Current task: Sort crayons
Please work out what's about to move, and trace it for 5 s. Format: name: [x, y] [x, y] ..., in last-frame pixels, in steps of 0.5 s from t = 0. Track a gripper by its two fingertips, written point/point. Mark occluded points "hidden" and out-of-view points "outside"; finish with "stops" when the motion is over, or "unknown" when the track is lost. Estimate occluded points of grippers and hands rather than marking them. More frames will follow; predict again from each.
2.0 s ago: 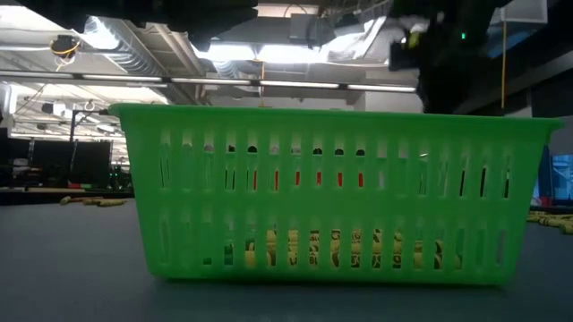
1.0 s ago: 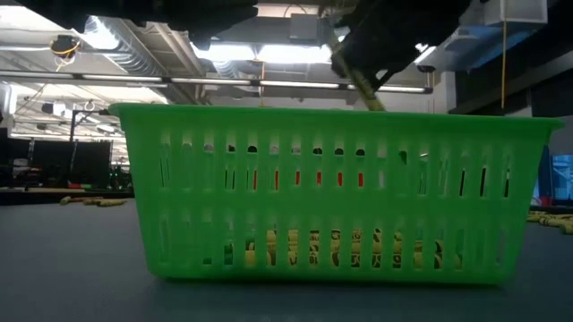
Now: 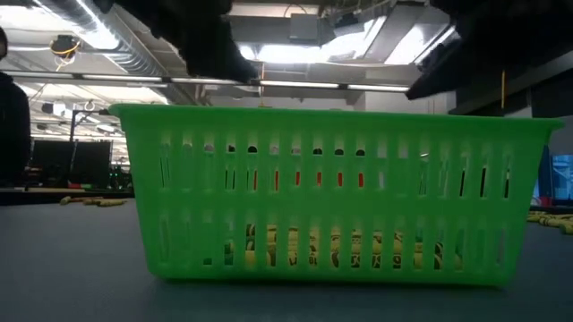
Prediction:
green crayon: hidden hidden hidden hidden hidden hidden hidden [245, 21] [276, 62] [294, 86] hidden
robot's left gripper: [251, 81]/[256, 75] [194, 138]/[204, 136] [177, 180]/[187, 180] [175, 200]/[187, 200] [176, 209]/[182, 209] [186, 190]/[187, 190] [223, 123]/[223, 123] [251, 25]/[251, 24] [283, 42]/[282, 39] [284, 95]/[277, 66] [244, 63]/[249, 53]
robot's right gripper: [420, 74]/[407, 85] [410, 118]/[403, 121] [391, 125]/[389, 126] [396, 132]/[394, 133] stops

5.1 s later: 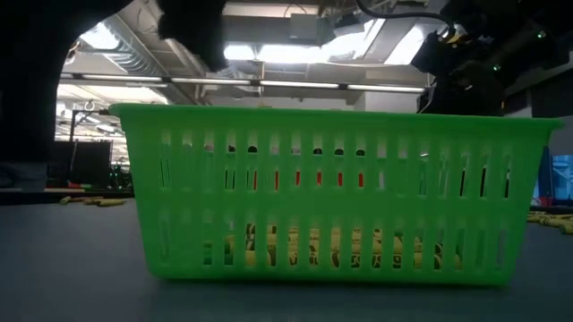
green crayon: [97, 201] [97, 201] [97, 201] [97, 201] [98, 201] [102, 202] hidden [226, 63] [247, 29] [288, 32] hidden
robot's left gripper: [220, 74]/[225, 69] [141, 125]/[147, 129] [106, 176]/[112, 180] [94, 198]/[101, 202] [98, 205]/[103, 206] [98, 204]/[98, 205] [130, 165]/[130, 165] [205, 105]/[205, 105] [239, 44]/[238, 42] [290, 32]/[289, 30] [272, 84]/[270, 80]

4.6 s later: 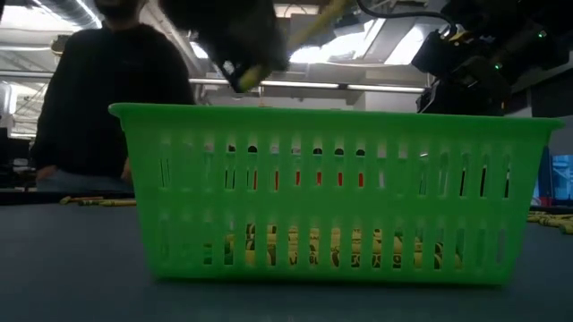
green crayon: [120, 203] [120, 203] [120, 203] [120, 203] [120, 203] [120, 203] [120, 203] [120, 203] hidden [281, 51] [324, 41]
robot's left gripper: [282, 62]/[281, 59] [277, 89]/[275, 81] [262, 73]/[260, 55] [202, 97]/[206, 95] [157, 148]/[163, 150] [130, 191]/[139, 191] [121, 207]/[130, 207] [139, 201]/[140, 201] [206, 153]/[207, 152] [280, 58]/[280, 56] [325, 45]/[325, 43]

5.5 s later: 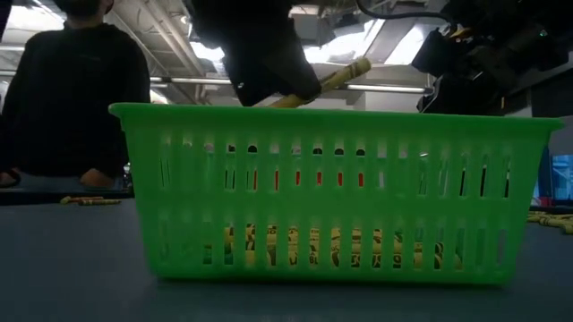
green crayon: [307, 93] [315, 111] hidden hidden hidden hidden hidden hidden hidden hidden hidden
robot's left gripper: [306, 95]/[306, 92] [314, 112]/[313, 99] [310, 38]/[309, 18] [245, 92]/[247, 89] [198, 163]/[199, 163] [186, 184]/[188, 183] [184, 202]/[185, 201] [185, 202]/[186, 202] [186, 202]/[186, 202] [208, 160]/[208, 160] [236, 100]/[235, 100]

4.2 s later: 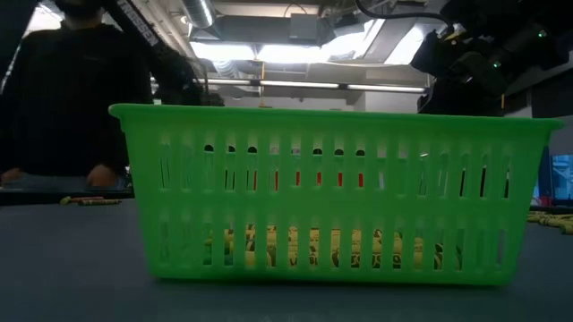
robot's left gripper: [190, 194]/[190, 194] [219, 134]/[219, 134] [252, 62]/[251, 61] [295, 24]/[295, 22] [301, 67]/[298, 53] [265, 37]/[262, 16] [183, 93]/[186, 92] [138, 155]/[144, 156] [101, 184]/[112, 187] [91, 204]/[104, 206] [95, 207]/[100, 207]
robot's right gripper: [399, 127]/[395, 132] [399, 128]/[395, 132] [394, 120]/[390, 125] [394, 121]/[390, 126] [393, 120]/[389, 125] [394, 120]/[390, 126] [393, 120]/[390, 125] [395, 121]/[391, 127] [393, 119]/[389, 125] [390, 115]/[387, 121] [388, 112]/[385, 118]

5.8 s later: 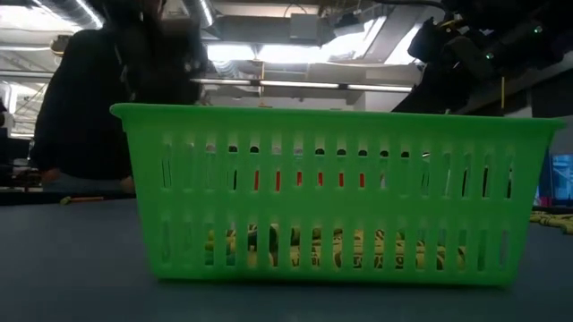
green crayon: hidden [233, 77] [284, 48] [318, 78] hidden hidden hidden hidden hidden hidden hidden
robot's left gripper: [167, 157]/[167, 156] [236, 71]/[236, 69] [290, 48]/[290, 46] [316, 97]/[315, 87] [302, 68]/[305, 54] [246, 134]/[253, 135] [214, 164]/[221, 164] [209, 195]/[217, 194] [209, 201]/[217, 200] [204, 211]/[211, 210] [207, 211]/[208, 211]
robot's right gripper: [386, 110]/[384, 117] [388, 107]/[384, 117] [395, 117]/[390, 127] [397, 118]/[391, 127] [397, 118]/[390, 127] [397, 117]/[391, 128] [389, 106]/[384, 117] stops

